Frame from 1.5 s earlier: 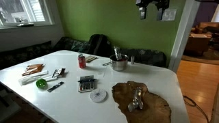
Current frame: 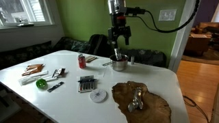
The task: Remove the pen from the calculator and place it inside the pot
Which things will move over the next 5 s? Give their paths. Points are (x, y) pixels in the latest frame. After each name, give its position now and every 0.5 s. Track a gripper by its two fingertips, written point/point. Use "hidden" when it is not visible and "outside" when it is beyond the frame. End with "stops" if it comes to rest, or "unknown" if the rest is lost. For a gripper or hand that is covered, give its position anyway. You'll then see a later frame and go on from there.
black pen: (87, 81) (87, 81) (87, 81) (87, 81) (87, 81) (87, 81) (87, 81) (87, 81) (87, 81) (86, 80) (84, 77)
gripper: (127, 45)/(117, 48) (112, 52)/(105, 60) (103, 53)/(100, 61) (99, 55)/(97, 64) (96, 66)/(96, 74) (94, 67)/(94, 76) (92, 72)/(91, 81) (90, 72)/(89, 81) (88, 76)/(87, 81) (87, 78)/(87, 81) (86, 78)/(86, 79)

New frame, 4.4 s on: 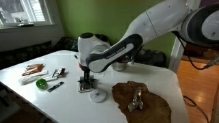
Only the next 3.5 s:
black pen: (87, 81) (85, 77) (85, 67) (88, 52) (91, 51) (94, 52) (107, 51) (114, 56)
gripper: (87, 77)/(87, 82) (87, 79)/(87, 80) (82, 67)/(81, 68) (91, 46)/(90, 47) (96, 41)/(96, 42) (99, 41)/(98, 42) (109, 43)/(109, 45) (114, 51)/(113, 52)

